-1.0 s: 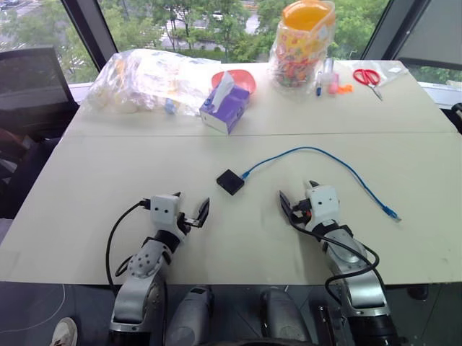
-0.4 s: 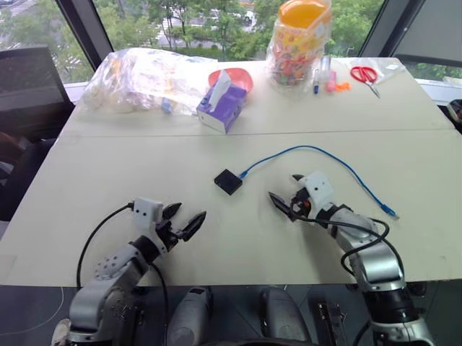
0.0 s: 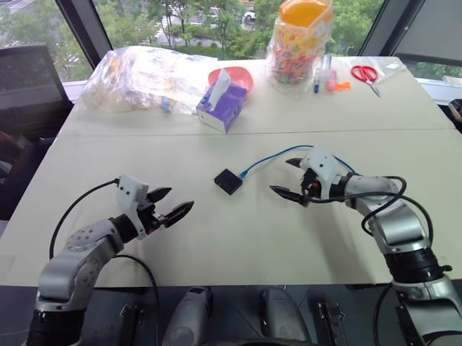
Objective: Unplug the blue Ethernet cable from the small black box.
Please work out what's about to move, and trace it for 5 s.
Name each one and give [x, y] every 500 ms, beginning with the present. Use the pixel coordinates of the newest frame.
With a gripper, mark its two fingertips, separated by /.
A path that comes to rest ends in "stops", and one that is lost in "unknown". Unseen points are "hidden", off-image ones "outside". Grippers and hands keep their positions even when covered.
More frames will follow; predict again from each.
small black box: [228, 182] [226, 181] [223, 180] [217, 180] [213, 142] [214, 132] [211, 139] [210, 151] [208, 171] [207, 181] [205, 182]
blue Ethernet cable: [328, 154] [325, 153] [322, 151] [316, 150] [316, 148] [311, 156] [307, 157] [305, 159] [312, 167] [319, 173] [319, 175]
left gripper: [172, 188]/[194, 201] [172, 183]/[195, 197] [168, 179]/[192, 193] [167, 176]/[192, 191] [178, 153]/[202, 166] [202, 138]/[221, 147] [206, 139]/[220, 147] [208, 146]/[212, 152] [205, 166]/[209, 173] [204, 174]/[207, 183] [201, 175]/[205, 184]
right gripper: [285, 161]/[269, 186] [261, 159]/[259, 183] [234, 161]/[245, 179] [230, 171]/[235, 178] [234, 136]/[236, 140] [237, 124]/[237, 130] [234, 130]/[233, 136] [231, 140]/[231, 148] [221, 157]/[223, 181] [221, 173]/[225, 194] [223, 175]/[228, 193]

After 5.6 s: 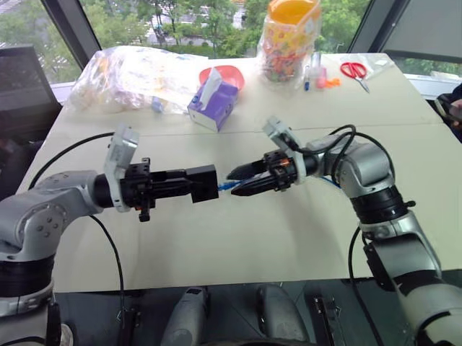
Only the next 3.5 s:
small black box: [202, 183] [204, 181] [205, 180] [206, 180] [198, 191] [205, 183] [215, 174] [225, 164]
blue Ethernet cable: [320, 177] [320, 177] [321, 177] [321, 177] [336, 167] [345, 162] [349, 158] [353, 154]
left gripper: [199, 175]/[202, 185] [200, 173]/[204, 183] [201, 172]/[205, 182] [201, 172]/[205, 182] [196, 183]/[199, 193] [203, 176]/[207, 185] [213, 168]/[218, 176] [224, 161]/[230, 167]
right gripper: [226, 177]/[231, 192] [222, 179]/[224, 195] [222, 178]/[222, 193] [223, 181]/[223, 189] [240, 172]/[240, 177] [257, 158]/[251, 163] [271, 146]/[256, 152] [284, 135]/[261, 141]

